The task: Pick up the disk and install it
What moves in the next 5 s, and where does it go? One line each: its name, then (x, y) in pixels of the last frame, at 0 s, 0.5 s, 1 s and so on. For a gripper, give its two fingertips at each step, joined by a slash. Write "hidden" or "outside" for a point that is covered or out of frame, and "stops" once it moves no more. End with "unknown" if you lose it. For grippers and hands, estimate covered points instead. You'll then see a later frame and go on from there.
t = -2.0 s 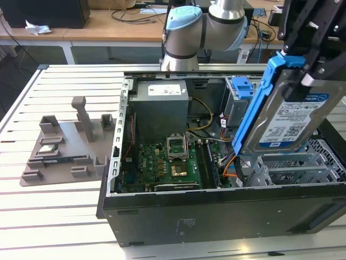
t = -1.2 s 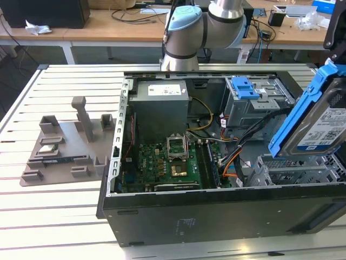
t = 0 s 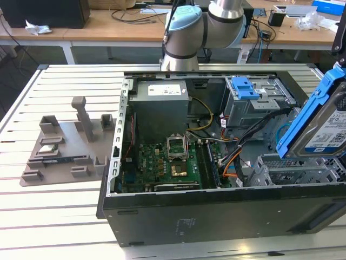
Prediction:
hard disk in blue caddy: (335, 113) (335, 113) (331, 117) (324, 121) (315, 126) (312, 130) (310, 133) (307, 137) (303, 141) (297, 149) (291, 157)
black robot gripper: (342, 109)/(338, 102) (342, 109)/(338, 102) (338, 113)/(334, 106) (331, 117)/(326, 110) (321, 121)/(317, 114) (319, 125)/(315, 118) (317, 129)/(313, 122) (313, 134)/(310, 127) (310, 139)/(307, 131) (308, 138)/(305, 131) (307, 137)/(304, 132)

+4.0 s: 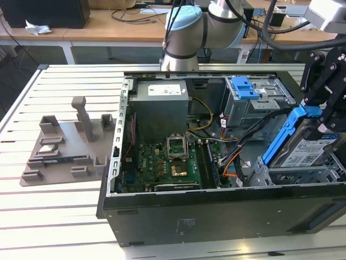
hard disk in blue caddy: (303, 141) (297, 149) (291, 157) (285, 165) (279, 173) stops
black robot gripper: (310, 139)/(307, 131) (308, 138)/(305, 131) (307, 137)/(304, 132) (306, 136)/(303, 132) (304, 135)/(302, 133) (309, 136)/(307, 134) (314, 137)/(312, 134) (316, 138)/(314, 135) (316, 138)/(314, 135) (316, 138)/(314, 135) (318, 139)/(313, 132)

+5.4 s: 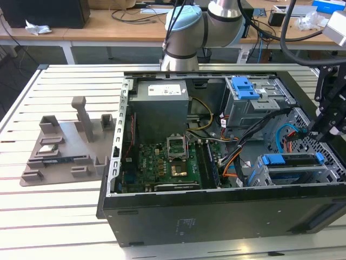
power connector with red and orange wires: (299, 135) (299, 135) (299, 135) (299, 135) (299, 135) (299, 135) (299, 135) (299, 135) (300, 140) (301, 145) (302, 149)
black robot gripper: (320, 140)/(311, 129) (317, 139)/(309, 128) (314, 138)/(306, 127) (311, 137)/(304, 128) (308, 137)/(303, 130) (305, 137)/(301, 132) (302, 137)/(300, 134) (302, 138)/(300, 134) (304, 143)/(302, 139) (305, 148)/(303, 145) (305, 152)/(303, 149)

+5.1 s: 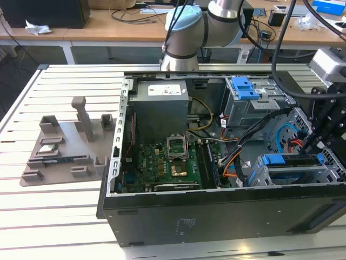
black robot gripper: (305, 153)/(303, 150) (305, 154)/(302, 151) (305, 155)/(302, 152) (304, 156)/(302, 153) (304, 157)/(301, 154) (305, 158)/(301, 153) (307, 157)/(302, 149) (311, 153)/(305, 145) (314, 146)/(310, 140) (317, 140)/(314, 136) (319, 137)/(316, 134)

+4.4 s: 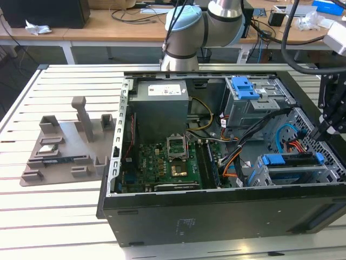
black robot gripper: (317, 140)/(314, 136) (319, 138)/(316, 134) (321, 135)/(318, 132) (322, 135)/(318, 130) (325, 138)/(316, 127) (325, 138)/(316, 127) (325, 137)/(316, 126) (323, 136)/(314, 126) (321, 136)/(312, 125) (317, 136)/(309, 126) (312, 137)/(306, 129)

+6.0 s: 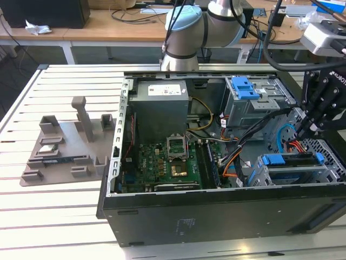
blue SATA cable connector: (299, 135) (299, 139) (299, 143) (299, 145) (298, 147) (297, 149) (296, 150) (295, 152) stops
black robot gripper: (301, 139)/(298, 135) (301, 143)/(298, 140) (301, 146)/(298, 143) (301, 149)/(298, 145) (300, 150)/(297, 147) (299, 152)/(297, 149) (298, 153)/(296, 150) (297, 155)/(294, 152) stops

